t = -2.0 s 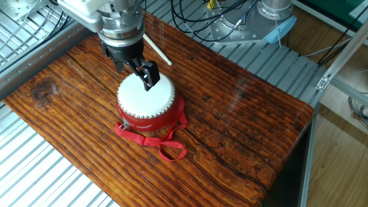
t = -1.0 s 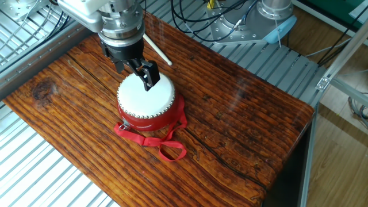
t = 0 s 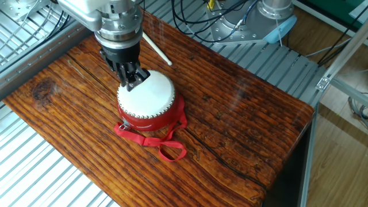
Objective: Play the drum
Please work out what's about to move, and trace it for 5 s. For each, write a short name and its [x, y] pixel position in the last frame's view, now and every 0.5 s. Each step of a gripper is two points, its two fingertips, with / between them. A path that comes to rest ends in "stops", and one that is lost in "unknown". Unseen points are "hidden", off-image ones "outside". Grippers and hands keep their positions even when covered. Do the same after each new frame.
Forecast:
gripper: [128, 85]/[128, 85] [128, 81]/[128, 80] [132, 80]/[132, 80] [131, 87]/[130, 87] [126, 91]/[126, 91] [126, 89]/[125, 89] [125, 88]/[125, 88] [126, 88]/[125, 88] [129, 88]/[129, 88] [126, 82]/[126, 82] [120, 56]/[120, 56]

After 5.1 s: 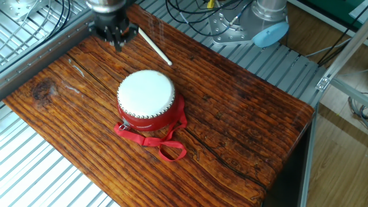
gripper: [119, 48]/[119, 48] [123, 39]/[123, 39] [132, 38]/[132, 38] [137, 35]/[137, 35] [138, 31]/[131, 33] [141, 25]/[129, 30] [142, 28]/[129, 35] [143, 30]/[133, 36] [146, 30]/[136, 36] [149, 31]/[138, 37] [151, 29]/[141, 34]

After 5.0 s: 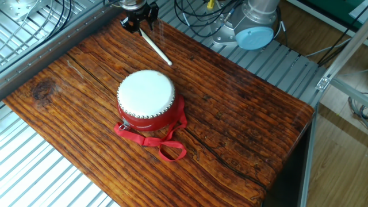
wooden drumstick: [153, 45] [153, 45] [153, 45] [153, 45] [153, 45] [153, 45] [153, 45] [153, 45] [152, 46] [150, 45] [146, 40]
gripper: [151, 29]/[141, 34] [149, 28]/[140, 33] [149, 27]/[139, 32] [148, 28]/[139, 33] [147, 30]/[139, 34] [147, 31]/[138, 35] [147, 32]/[139, 36] [147, 33]/[139, 37] [144, 35]/[142, 36] [142, 34]/[142, 34] [135, 26]/[134, 26]

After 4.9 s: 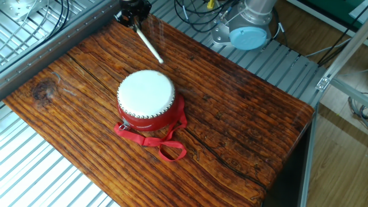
wooden drumstick: [147, 42] [142, 34] [143, 28] [147, 29] [153, 31] [154, 32] [151, 33] [149, 37] [150, 41] stops
gripper: [137, 29]/[137, 29] [130, 18]/[130, 18] [130, 12]/[130, 12] [136, 13]/[136, 13] [140, 15]/[139, 15] [151, 13]/[150, 13] [148, 14]/[148, 14] [148, 19]/[147, 19] [148, 24]/[148, 25] stops

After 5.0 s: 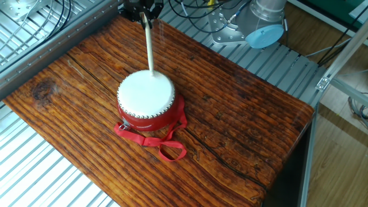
wooden drumstick: [149, 44] [149, 46] [147, 50] [144, 53] [141, 54] [140, 51] [141, 53] [143, 58] [144, 60] [143, 57] [139, 48]
gripper: [148, 26]/[147, 26] [148, 29]/[148, 29] [146, 34]/[146, 34] [144, 37]/[144, 37] [140, 38]/[140, 38] [140, 33]/[139, 33] [141, 33]/[140, 33] [143, 38]/[142, 38] [144, 39]/[143, 39] [141, 34]/[140, 34] [136, 22]/[136, 22]

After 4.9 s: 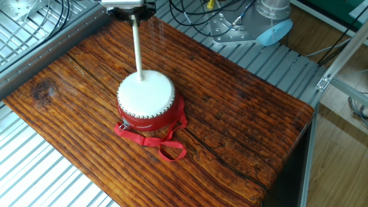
wooden drumstick: [137, 48] [144, 49] [151, 51] [147, 57] [143, 61] [145, 57] [146, 55] [144, 59] [139, 59] [141, 64] [143, 70]
gripper: [135, 24]/[135, 24] [143, 20]/[142, 20] [148, 22]/[148, 23] [147, 31]/[146, 31] [141, 37]/[141, 37] [138, 27]/[138, 27] [155, 28]/[154, 28] [147, 33]/[147, 34] [133, 31]/[132, 31] [137, 28]/[136, 28] [144, 43]/[144, 43]

